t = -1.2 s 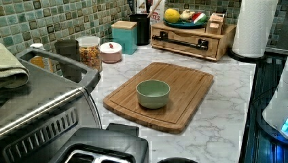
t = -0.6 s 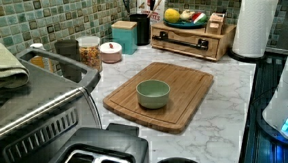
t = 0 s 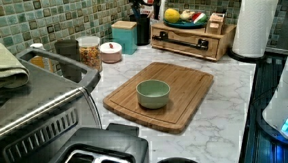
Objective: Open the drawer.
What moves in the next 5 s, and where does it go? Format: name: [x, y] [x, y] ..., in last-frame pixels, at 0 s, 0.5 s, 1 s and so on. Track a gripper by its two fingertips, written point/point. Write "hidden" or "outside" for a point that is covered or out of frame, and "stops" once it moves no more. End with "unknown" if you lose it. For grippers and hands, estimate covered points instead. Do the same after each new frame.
wooden drawer with black handle: [184, 42] [184, 42] [184, 42] [184, 42] [184, 42] [184, 42] [184, 42] [184, 42] [184, 42] [183, 43] [179, 45]
black robot gripper: [139, 19]/[157, 16] [154, 31]/[168, 24] [161, 34]/[173, 26] [166, 38]/[177, 29] [170, 45]/[178, 37] [171, 48]/[179, 40] [171, 48]/[181, 41] [170, 54]/[180, 46] [169, 57]/[179, 49] [166, 58]/[176, 50] [158, 62]/[170, 53]

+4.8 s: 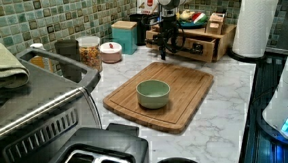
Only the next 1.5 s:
wooden drawer with black handle: [181, 44] [176, 47] [173, 48] [172, 49]
black robot gripper: [163, 59]/[174, 51] [152, 65]/[165, 56] [144, 67]/[160, 58] [141, 67]/[158, 59]

